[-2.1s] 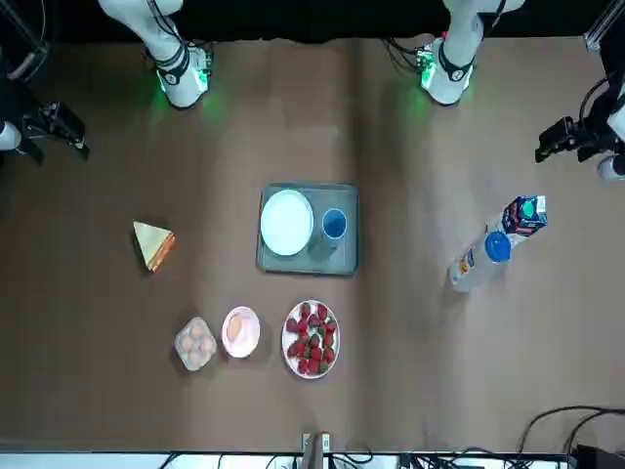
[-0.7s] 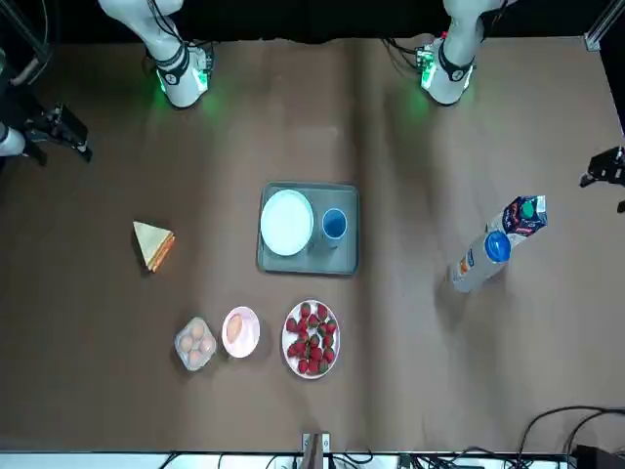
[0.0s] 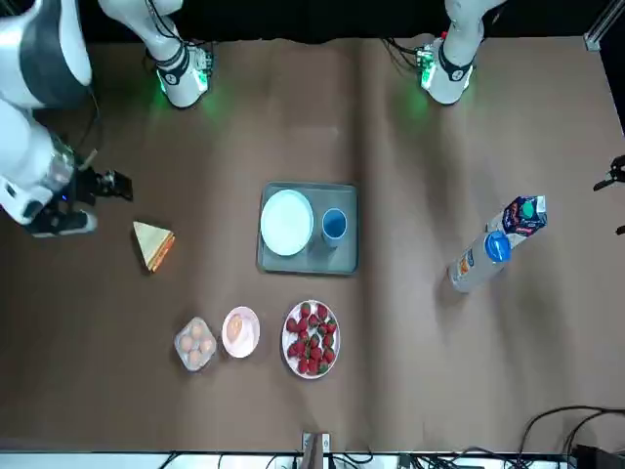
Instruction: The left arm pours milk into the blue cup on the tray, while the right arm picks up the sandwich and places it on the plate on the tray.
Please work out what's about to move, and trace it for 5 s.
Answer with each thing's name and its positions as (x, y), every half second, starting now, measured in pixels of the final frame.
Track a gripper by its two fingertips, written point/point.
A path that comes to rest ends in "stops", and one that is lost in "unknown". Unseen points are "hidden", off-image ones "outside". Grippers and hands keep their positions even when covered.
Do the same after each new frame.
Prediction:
triangular sandwich: (153, 244) (153, 244) (153, 244) (153, 244) (153, 244) (154, 244) (156, 245) (173, 244) (215, 235) (257, 226) (279, 224)
left gripper: (131, 199)/(128, 191) (150, 230)/(144, 226) (139, 239)/(134, 234) (141, 238)/(135, 233) (146, 236)/(138, 231) (153, 235)/(145, 232) (156, 237)/(147, 234) (172, 237)/(163, 235) (215, 229)/(207, 227) (258, 220)/(251, 219) (281, 217)/(274, 216)
right gripper: (594, 189)/(616, 233) (566, 207)/(578, 253) (559, 189)/(567, 231) (551, 189)/(558, 228) (543, 191)/(549, 228) (532, 195)/(537, 231) (527, 198)/(531, 235) (523, 203)/(527, 239) (520, 207)/(522, 242) (516, 211)/(517, 245) (523, 200)/(522, 237)

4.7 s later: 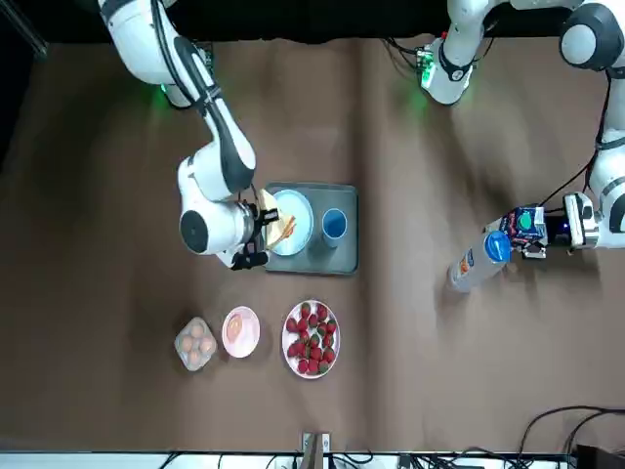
triangular sandwich: (276, 222) (281, 225) (285, 228) (288, 231) stops
blue milk carton with green cap: (517, 228) (529, 209) (542, 190) (532, 180) (477, 190) (422, 199) (384, 207) (371, 211) (363, 214) (362, 216) (371, 220)
left gripper: (278, 216)/(271, 215) (283, 218)/(277, 217) (289, 221)/(282, 219) (272, 219)/(265, 216) (211, 207)/(206, 202) (151, 196)/(146, 188) (110, 179)/(106, 169) (99, 154)/(95, 144) (93, 140)/(90, 129) (97, 141)/(94, 130) (99, 142)/(96, 131)
right gripper: (515, 213)/(515, 246) (531, 189)/(529, 230) (548, 165)/(543, 213) (536, 154)/(535, 205) (470, 169)/(483, 212) (404, 184)/(430, 220) (357, 198)/(392, 226) (340, 208)/(377, 230) (329, 216)/(366, 233) (326, 218)/(364, 234) (338, 216)/(376, 237)

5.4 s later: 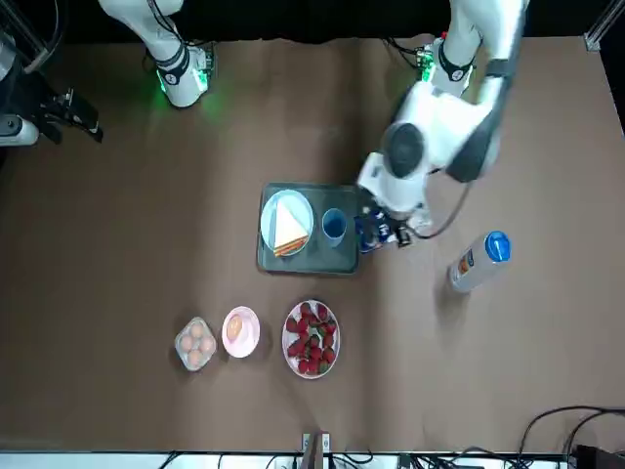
blue milk carton with green cap: (390, 226) (455, 206) (521, 186) (555, 189) (547, 209) (522, 229) (516, 230) (520, 232) (524, 234) stops
right gripper: (364, 211)/(401, 243) (445, 185)/(466, 228) (525, 160)/(530, 213) (560, 166)/(558, 214) (546, 191)/(545, 230) (520, 213)/(519, 248) (512, 214)/(513, 250) (530, 216)/(536, 252) (552, 218)/(563, 254) (580, 208)/(592, 248) (562, 200)/(569, 248)

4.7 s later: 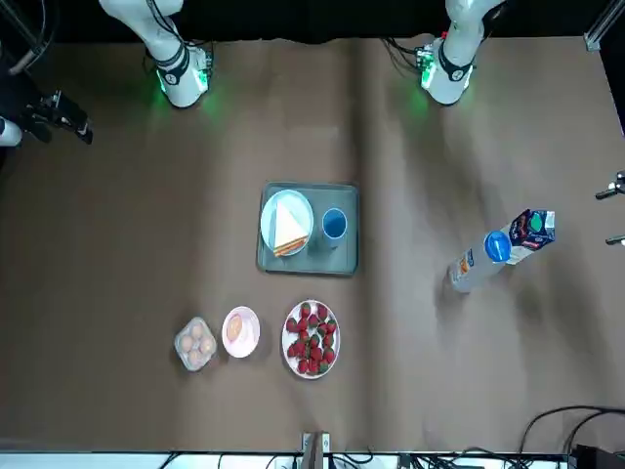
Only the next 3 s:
left gripper: (90, 143)/(87, 132) (93, 143)/(90, 132) (135, 151)/(132, 141) (104, 151)/(101, 140) (84, 150)/(81, 139) stops
right gripper: (596, 196)/(605, 241) (533, 202)/(538, 250) (486, 203)/(498, 197) (494, 192)/(499, 183) (501, 173)/(501, 163) (505, 153)/(505, 143) (507, 155)/(507, 145)

